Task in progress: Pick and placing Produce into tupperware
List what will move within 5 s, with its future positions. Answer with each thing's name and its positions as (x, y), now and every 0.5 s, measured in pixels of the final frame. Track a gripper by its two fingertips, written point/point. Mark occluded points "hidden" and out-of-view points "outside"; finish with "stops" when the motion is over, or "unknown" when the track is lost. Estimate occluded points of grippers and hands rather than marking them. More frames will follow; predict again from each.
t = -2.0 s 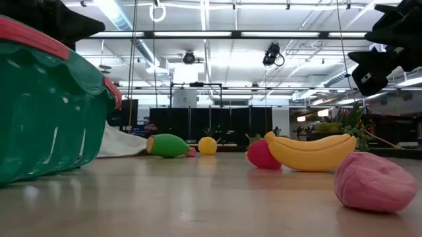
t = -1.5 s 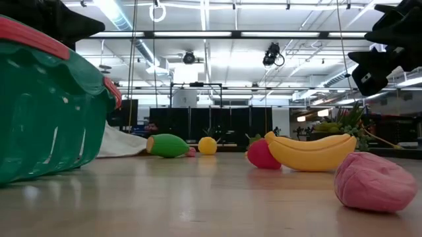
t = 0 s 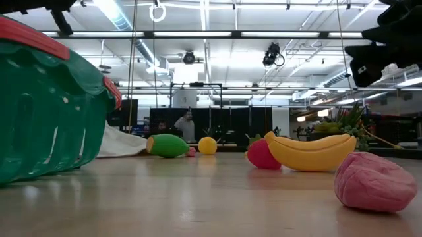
robot's left gripper: outside outside outside outside outside outside outside outside (160, 54)/(167, 47) (164, 107)/(171, 107) (160, 127)/(170, 124)
robot's right gripper: (364, 33)/(346, 48) (350, 20)/(338, 40) outside/(340, 4) outside/(334, 15) outside outside (267, 12)/(276, 24) (257, 29)/(271, 38) (254, 28)/(269, 37) (255, 28)/(270, 37) (258, 29)/(272, 38)

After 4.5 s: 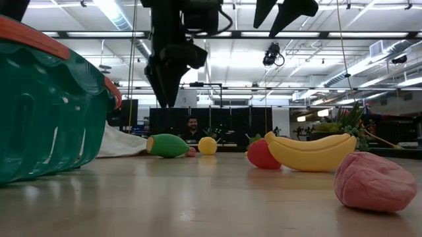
green ridged toy vegetable: (168, 145) (168, 145) (173, 145) (175, 146) (176, 146) (171, 136) (142, 86) (119, 46) hidden hidden (28, 144)
green basket with red handles: (43, 105) (43, 105) (43, 105) (43, 105) (43, 105) (43, 105) (43, 105) (43, 105) (43, 105) (44, 89) (63, 115)
robot's left gripper: (164, 107)/(171, 107) (160, 127)/(170, 124) (164, 139)/(175, 135) (169, 144)/(180, 140) (172, 146)/(183, 142) (172, 150)/(182, 147) (158, 120)/(165, 112) (95, 38)/(95, 11) (20, 90)/(0, 72) (20, 141)/outside (34, 129)/(8, 113)

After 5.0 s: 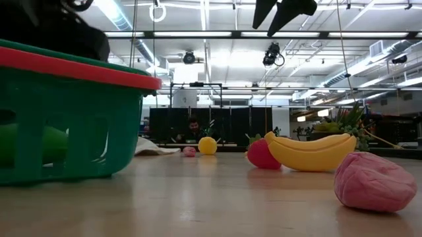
yellow toy banana bunch: (311, 153) (311, 153) (311, 153) (311, 153) (311, 153) (311, 153) (311, 153) (311, 153) (303, 137) (286, 97) (268, 57)
robot's left gripper: (34, 129)/(8, 113) (91, 57)/(77, 23) (160, 9)/outside outside outside outside outside outside outside outside outside
robot's right gripper: (254, 28)/(268, 36) (261, 21)/(270, 34) (306, 19)/(301, 47) (326, 94)/(310, 108) (323, 128)/(308, 135) (314, 127)/(302, 137) (314, 126)/(302, 136) (321, 142)/(308, 148) (323, 155)/(307, 160) (309, 169)/(297, 170) (279, 113)/(277, 124)

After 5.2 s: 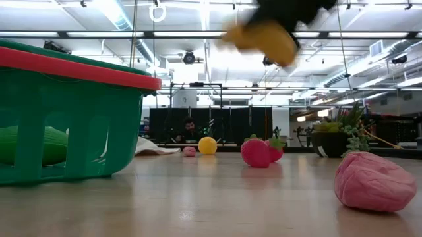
green ridged toy vegetable: (28, 145) (28, 145) (28, 145) (32, 145) (53, 145) (75, 144) (83, 144) stops
yellow toy banana bunch: (261, 41) (196, 49) (131, 56) (77, 69) (66, 106) (55, 142) (50, 156) stops
robot's left gripper: outside outside outside outside outside outside outside (185, 26)/(193, 17) (195, 98)/(208, 96) (204, 120)/(221, 117) (200, 128)/(219, 127)
robot's right gripper: (238, 25)/(237, 48) outside/(156, 7) (68, 14)/(72, 31) (58, 74)/(62, 87) (40, 83)/(46, 96) (61, 20)/(71, 42) outside/(187, 10) outside outside outside outside

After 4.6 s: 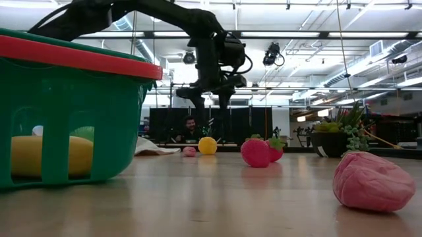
yellow toy banana bunch: (50, 156) (50, 156) (50, 156) (50, 156) (50, 156) (50, 156) (50, 156) (50, 156) (50, 156) (48, 156) (42, 156)
yellow toy pineapple: (208, 145) (208, 145) (208, 145) (209, 145) (209, 145) (211, 145) (209, 134) (210, 107) (188, 68) (127, 69) (73, 101)
robot's left gripper: (204, 121)/(222, 118) (199, 130)/(219, 130) (197, 132)/(216, 131) (197, 139)/(216, 138) (197, 147)/(216, 146) (201, 147)/(218, 146) (201, 145)/(215, 144) (194, 113)/(204, 110) (193, 61)/(200, 48) (76, 60)/(78, 49) (18, 85)/(10, 67)

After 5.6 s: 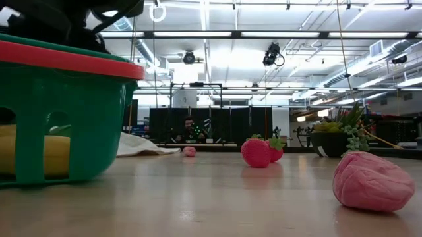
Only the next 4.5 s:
small pink plush fruit: (189, 151) (189, 151) (189, 151) (189, 151) (189, 151) (189, 151) (183, 145) (145, 105) (69, 38) hidden
robot's left gripper: outside (94, 43)/(91, 5) (174, 87)/(177, 76) (182, 133)/(191, 127) (184, 152)/(194, 150) (183, 152)/(192, 151) (186, 150)/(189, 150) (145, 97)/(146, 96) (66, 43)/(65, 41) outside

